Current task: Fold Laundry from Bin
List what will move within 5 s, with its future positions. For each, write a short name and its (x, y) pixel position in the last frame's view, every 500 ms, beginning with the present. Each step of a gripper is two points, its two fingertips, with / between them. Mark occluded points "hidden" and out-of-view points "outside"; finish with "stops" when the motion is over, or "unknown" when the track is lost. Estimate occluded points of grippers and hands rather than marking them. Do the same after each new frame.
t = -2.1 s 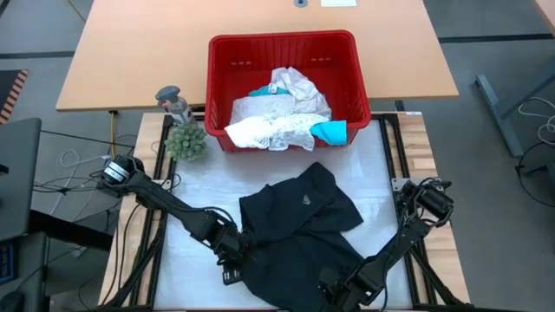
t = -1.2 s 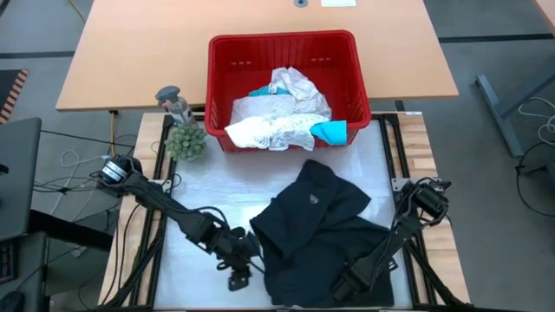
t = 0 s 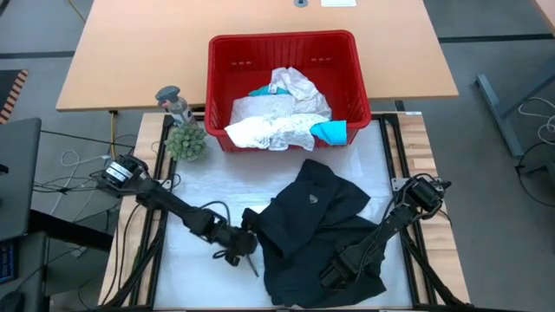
black shorts: (317, 241) (314, 239) (304, 235) (299, 233) stops
robot's left gripper: (262, 234)/(258, 244) (260, 235)/(259, 236) (233, 227)/(233, 227) (214, 217)/(213, 220) (243, 258)/(242, 261) (254, 280)/(254, 280) (239, 288)/(239, 288) (231, 293)/(231, 293) (251, 283)/(251, 283) (255, 290)/(255, 290) (253, 282)/(253, 282)
robot's right gripper: (358, 268)/(359, 268) (358, 268)/(359, 268) (356, 267)/(357, 267) (353, 265)/(354, 265) (352, 264)/(353, 264) (351, 264)/(352, 263) (351, 265)/(352, 264) (330, 257)/(331, 256) (341, 265)/(342, 264) (329, 279)/(329, 278) (359, 277)/(360, 276)

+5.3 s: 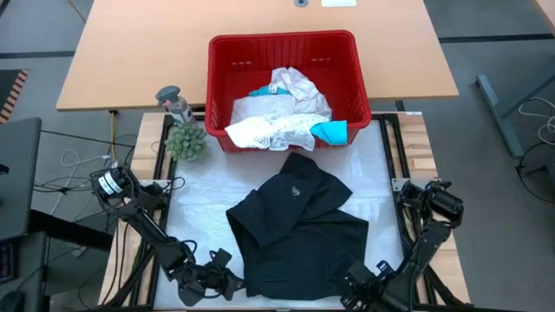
black shorts: (298, 233) (298, 233) (298, 233) (298, 233) (298, 233) (296, 236) (291, 242) (286, 247) stops
robot's left gripper: (249, 285)/(250, 285) (261, 279)/(262, 282) (238, 271)/(242, 277) (237, 265)/(246, 269) (244, 276)/(253, 278) (256, 270)/(258, 271) (250, 279)/(250, 279) (235, 283)/(235, 283) (234, 283)/(234, 283) (234, 283)/(234, 283) (234, 288)/(234, 288)
robot's right gripper: (356, 283)/(359, 280) (349, 285)/(358, 278) (350, 281)/(359, 275) (348, 279)/(357, 273) (348, 280)/(357, 274) (348, 279)/(357, 274) (347, 275)/(355, 270) (348, 297)/(356, 292) (343, 288)/(351, 284) (342, 294)/(350, 290) (340, 290)/(341, 290)

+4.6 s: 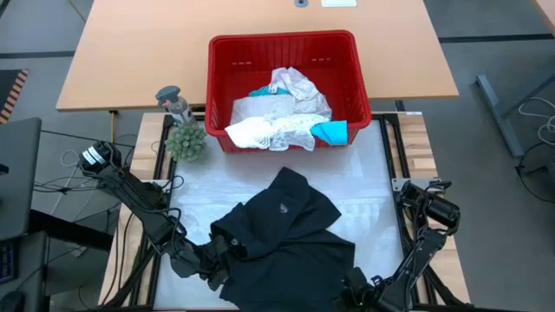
black shorts: (285, 248) (284, 248) (277, 237) (271, 189) (260, 164) (258, 211) (257, 228) (254, 235) stops
robot's left gripper: (234, 283)/(234, 283) (233, 288)/(233, 288) (222, 234)/(222, 234) (218, 165)/(218, 165) (200, 168)/(200, 168) (206, 252)/(206, 252) (209, 293)/(209, 293) (202, 299)/(203, 306) (197, 281)/(200, 292) (213, 244)/(216, 252) (220, 231)/(225, 241)
robot's right gripper: (343, 294)/(349, 291) (337, 287)/(337, 287) (335, 238)/(335, 238) (330, 152)/(330, 152) (341, 156)/(341, 156) (339, 245)/(339, 245) (332, 282)/(335, 277) (318, 269)/(329, 255) (294, 242)/(304, 228) (289, 226)/(299, 215) (299, 226)/(310, 216)

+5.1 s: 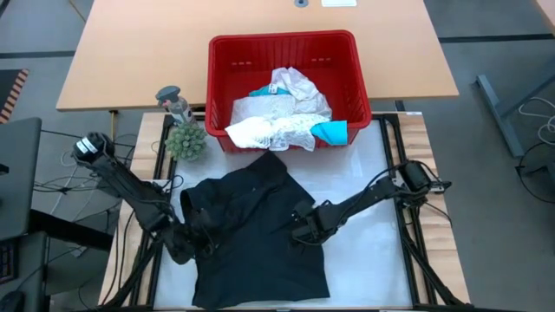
black shorts: (253, 237) (278, 232) stops
robot's left gripper: (221, 232)/(226, 243) (228, 227)/(233, 236) (221, 198)/(229, 201) (234, 191)/(243, 194) (236, 185)/(236, 186) (237, 191)/(240, 192) (214, 178)/(220, 179) (231, 186)/(236, 188) (229, 194)/(234, 195) (212, 179)/(211, 178) (219, 184)/(221, 183)
robot's right gripper: (302, 226)/(313, 217) (329, 228)/(342, 222) (334, 243)/(349, 239) (333, 243)/(347, 239) (333, 243)/(347, 238) (333, 243)/(347, 238) (333, 244)/(347, 239) (332, 244)/(346, 239) (332, 242)/(346, 236) (330, 241)/(343, 236) (328, 240)/(341, 235)

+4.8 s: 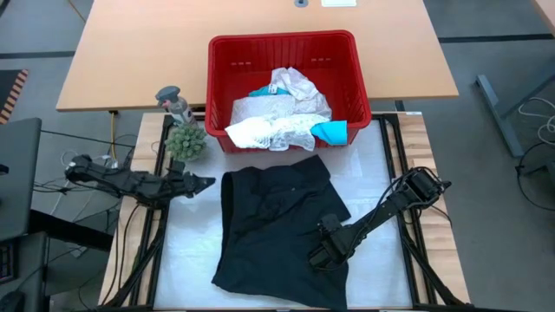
black shorts: (282, 233) (282, 233) (282, 233) (281, 232) (274, 229) stops
robot's left gripper: (215, 181)/(216, 179) (228, 188)/(230, 186) (238, 187)/(242, 187) (239, 189)/(239, 189) (220, 187)/(220, 187) (221, 188)/(222, 188) (213, 187)/(213, 188) (204, 186)/(205, 186) (205, 187)/(213, 191) (201, 184)/(211, 189) (234, 199)/(239, 207)
robot's right gripper: (328, 240)/(342, 235) (328, 240)/(341, 234) (328, 240)/(341, 234) (327, 240)/(341, 235) (326, 236)/(340, 231) (317, 215)/(331, 210) (307, 228)/(318, 221) (309, 234)/(319, 228) (309, 235)/(320, 230) stops

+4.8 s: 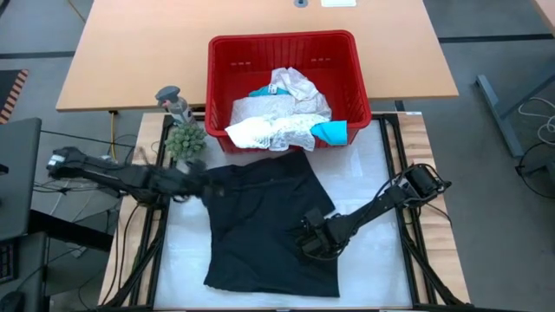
black shorts: (270, 226) (273, 229) (276, 233) (276, 237) stops
robot's left gripper: (228, 183)/(233, 190) (238, 214)/(243, 223) (238, 224)/(243, 234) (238, 228)/(243, 238) (237, 228)/(243, 238) (237, 228)/(243, 238) (237, 228)/(243, 237) (237, 228)/(243, 237) (240, 229)/(246, 238) (250, 213)/(255, 219) (246, 184)/(251, 197)
robot's right gripper: (310, 239)/(320, 233) (309, 221)/(319, 215) (317, 177)/(327, 172) (308, 177)/(317, 172) (310, 177)/(318, 172) (310, 178)/(310, 177) (303, 166)/(304, 165) (309, 160)/(315, 155) (321, 175)/(330, 166) (302, 220)/(308, 213) (306, 229)/(312, 222)

